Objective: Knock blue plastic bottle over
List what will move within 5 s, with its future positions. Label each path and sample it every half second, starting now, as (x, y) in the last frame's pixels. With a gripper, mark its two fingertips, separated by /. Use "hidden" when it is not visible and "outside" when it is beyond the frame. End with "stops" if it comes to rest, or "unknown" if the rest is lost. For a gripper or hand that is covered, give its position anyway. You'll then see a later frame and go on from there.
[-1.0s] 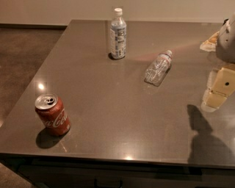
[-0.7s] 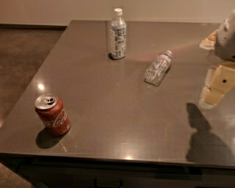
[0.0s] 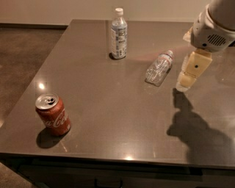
robot gripper: (181, 89)/(184, 38) (165, 76)/(175, 32) (152, 65)/(168, 28) (145, 59)/(163, 25) (137, 53)/(157, 23) (130, 49)/(149, 23) (122, 46)/(141, 22) (115, 44)/(134, 22) (110, 43)/(129, 22) (109, 41)/(124, 24) (113, 38)/(118, 30)

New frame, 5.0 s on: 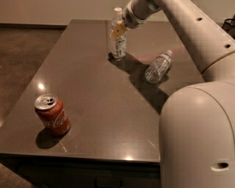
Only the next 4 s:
blue-labeled plastic bottle with white cap: (118, 35) (120, 30) (119, 28) (114, 35) (111, 39) (111, 42) (114, 45) (116, 53) (118, 70)
robot gripper: (113, 38)/(118, 30) (114, 34)/(119, 27) (113, 33)/(118, 25) (110, 40)/(114, 31) (108, 44)/(112, 35) (109, 48)/(112, 38) (113, 50)/(115, 40) (116, 56)/(115, 43) (119, 68)/(112, 46)

